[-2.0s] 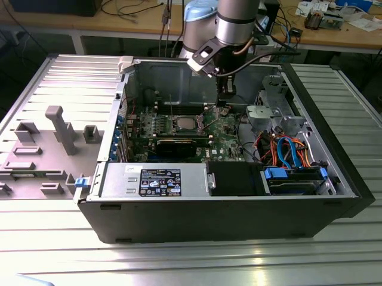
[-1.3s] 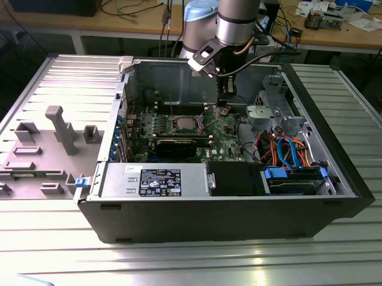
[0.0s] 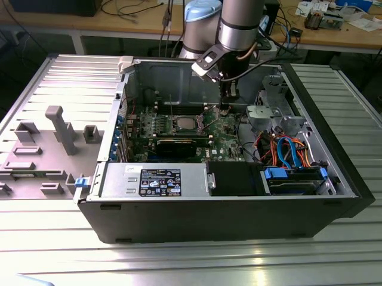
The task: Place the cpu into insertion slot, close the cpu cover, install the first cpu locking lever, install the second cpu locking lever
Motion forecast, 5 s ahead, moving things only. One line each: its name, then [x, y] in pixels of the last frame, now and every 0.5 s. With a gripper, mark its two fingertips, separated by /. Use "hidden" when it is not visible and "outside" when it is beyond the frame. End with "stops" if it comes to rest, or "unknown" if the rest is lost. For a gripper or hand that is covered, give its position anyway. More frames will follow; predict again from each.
gripper: [223, 108]/[223, 108] [225, 109]/[225, 109] [225, 112]/[225, 111] [223, 112]/[223, 111] [220, 112]/[220, 111] [219, 112]/[219, 111] [219, 112]/[219, 111] stops

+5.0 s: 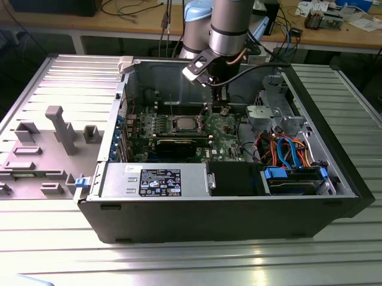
metal cpu socket cover: [205, 116] [204, 115] [203, 115] [202, 115] [202, 114] [201, 114] [201, 114] [200, 114] [196, 117] [192, 119] [187, 121]
thin metal cpu locking lever: [206, 121] [205, 121] [204, 120] [203, 120] [202, 120] [202, 119] [201, 119] [201, 119] stops
gripper: [216, 111]/[216, 111] [215, 111]/[214, 111] [213, 111]/[213, 111] [211, 111]/[211, 111] [211, 111]/[211, 111] [209, 111]/[209, 111] [208, 111]/[208, 111] [207, 111]/[207, 111] [205, 112]/[205, 111] [203, 112]/[203, 112] [201, 112]/[201, 112]

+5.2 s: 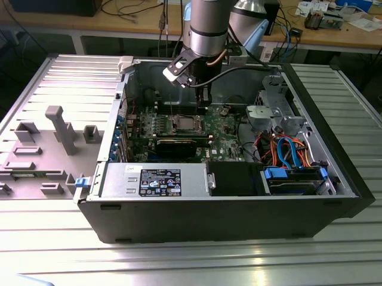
thin metal cpu locking lever: [198, 119] [197, 119] [196, 119] [196, 119] [196, 119] [196, 119] [194, 120] [192, 121] [191, 122] [189, 123] [188, 124]
gripper: [200, 112]/[200, 112] [199, 113]/[199, 112] [198, 113]/[198, 113] [197, 113]/[197, 113] [197, 113]/[197, 113] [197, 113]/[197, 113] [194, 114]/[194, 113] [190, 115]/[190, 115] [184, 117]/[184, 117] [181, 119]/[181, 119] [181, 119]/[181, 119]

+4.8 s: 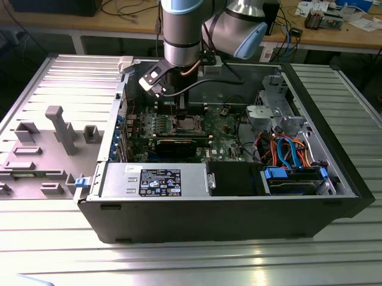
gripper: [181, 119]/[181, 119] [180, 120]/[180, 119] [178, 122]/[178, 122] [178, 123]/[178, 123] [179, 122]/[179, 122] [184, 122]/[184, 122] [187, 122]/[187, 122] stops

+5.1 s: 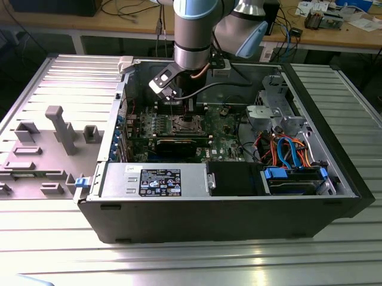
gripper: [188, 120]/[188, 120] [188, 116]/[188, 116] [188, 115]/[188, 115] [188, 113]/[188, 113] [189, 108]/[188, 108] [189, 101]/[189, 100] stops

